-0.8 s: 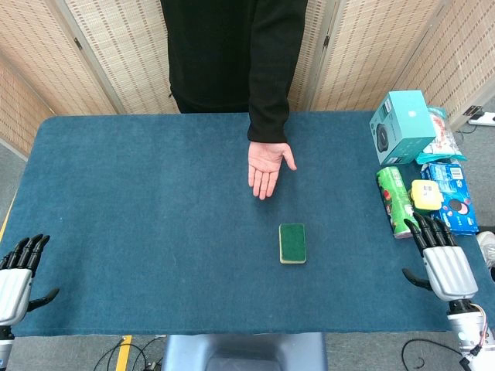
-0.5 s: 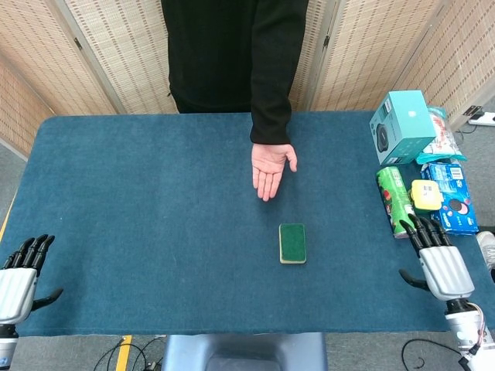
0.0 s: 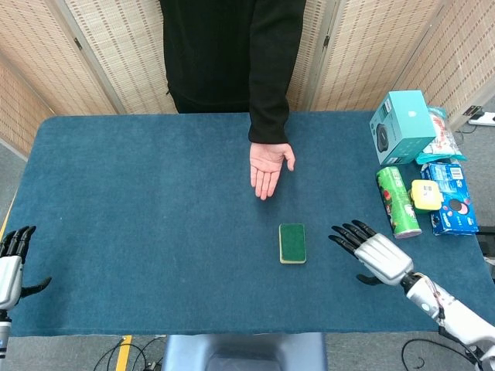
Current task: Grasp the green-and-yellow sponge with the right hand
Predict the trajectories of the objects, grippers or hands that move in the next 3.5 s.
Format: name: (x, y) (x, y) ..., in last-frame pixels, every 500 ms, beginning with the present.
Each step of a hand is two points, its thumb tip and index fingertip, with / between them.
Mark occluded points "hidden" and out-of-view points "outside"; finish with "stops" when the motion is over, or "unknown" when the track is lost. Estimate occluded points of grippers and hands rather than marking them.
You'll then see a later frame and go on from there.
green-and-yellow sponge: (292, 243) (292, 243) (290, 241) (289, 239) (285, 226) (273, 201) (269, 195) (266, 189)
left robot hand: (51, 278)/(35, 226) (37, 274)/(15, 224) (26, 274)/(5, 225) (20, 275)/(0, 226) (22, 275)/(0, 225) (24, 273)/(1, 223) (27, 274)/(3, 223) (31, 276)/(6, 223)
right robot hand: (357, 276)/(329, 237) (321, 272)/(292, 237) (304, 263)/(282, 237) (295, 257)/(277, 237) (293, 247)/(274, 225) (292, 228)/(272, 204) (319, 239)/(299, 205) (346, 250)/(325, 206)
human hand: (292, 170)/(270, 196) (288, 171)/(266, 196) (289, 171)/(266, 196) (292, 172)/(266, 198) (298, 175)/(268, 202) (298, 179)/(271, 204) (291, 180)/(269, 201) (283, 181)/(267, 198)

